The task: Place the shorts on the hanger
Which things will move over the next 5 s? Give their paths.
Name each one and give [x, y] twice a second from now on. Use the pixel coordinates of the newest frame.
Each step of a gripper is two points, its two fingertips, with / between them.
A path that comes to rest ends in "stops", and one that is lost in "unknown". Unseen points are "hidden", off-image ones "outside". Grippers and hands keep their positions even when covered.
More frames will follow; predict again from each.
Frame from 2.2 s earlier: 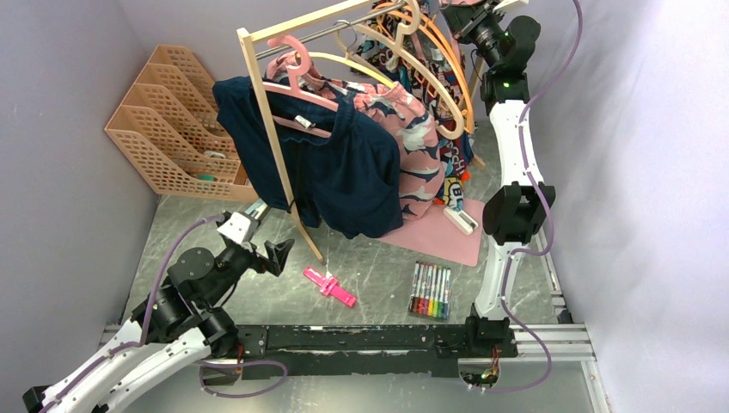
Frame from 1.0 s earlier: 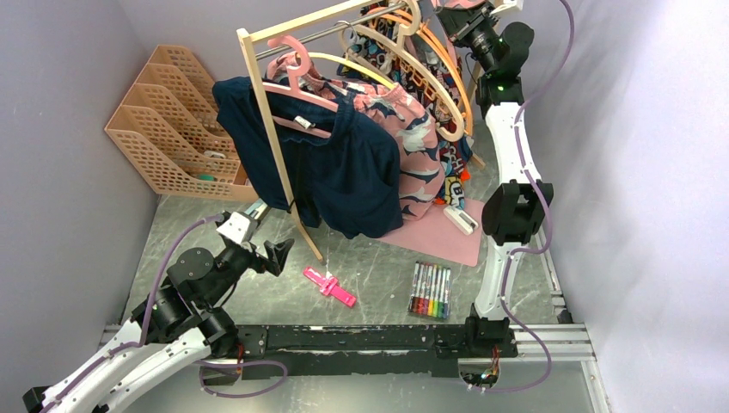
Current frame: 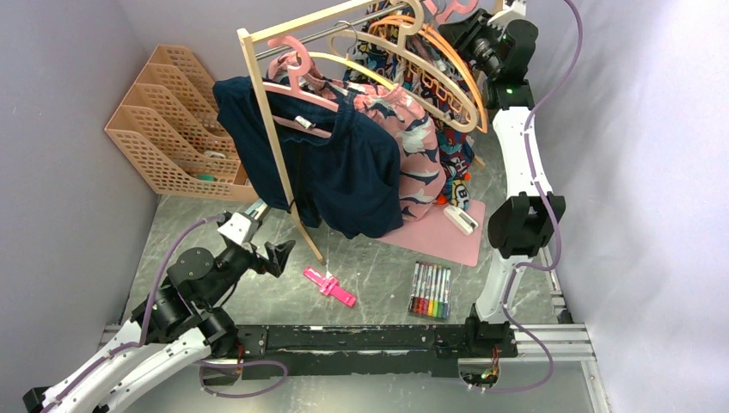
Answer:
colorful comic-print shorts: [429, 99] [434, 100] [442, 100] [448, 100] [451, 98] [452, 97] [454, 97] stops
pink plastic hanger: [441, 25] [446, 29] [457, 32] [465, 32] [471, 29] [476, 25] [478, 27] [477, 31] [477, 35] stops
robot's right gripper: [440, 28]/[447, 31] [448, 40]/[457, 42] [462, 48]/[462, 48] [471, 46]/[471, 46] [476, 40]/[476, 40] [483, 39]/[483, 39] [486, 41]/[490, 43] [489, 51]/[512, 61] [505, 58]/[536, 72] [510, 86]/[536, 103] [518, 94]/[537, 112]

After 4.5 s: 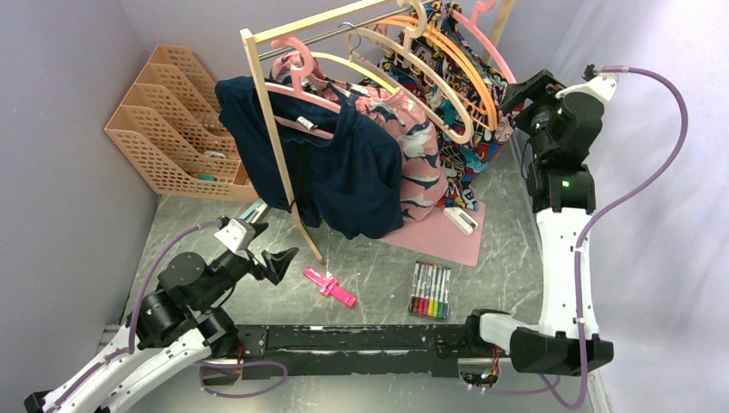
robot's right gripper: [511, 86]/[536, 104] [518, 94]/[537, 112] [521, 96]/[528, 102] [520, 84]/[533, 98] [522, 88]/[527, 93] [523, 90]/[523, 90] [516, 80]/[516, 80] [520, 75]/[532, 87] [521, 85]/[533, 98] [521, 90]/[526, 95] [520, 93]/[520, 93]

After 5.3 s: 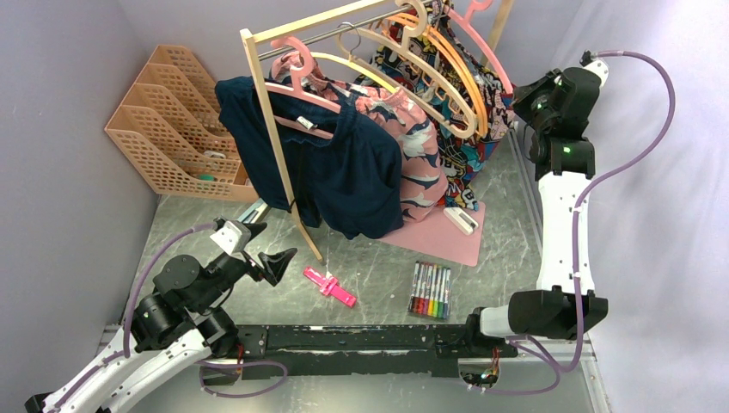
robot's right gripper: [516, 90]/[516, 90] [508, 69]/[508, 69] [491, 44]/[491, 44] [498, 47]/[512, 56] [494, 71]/[516, 82] [496, 93]/[523, 101] [489, 93]/[511, 96] [495, 81]/[498, 81] [501, 84]/[506, 84] [497, 80]/[538, 87] [509, 119]/[546, 133]

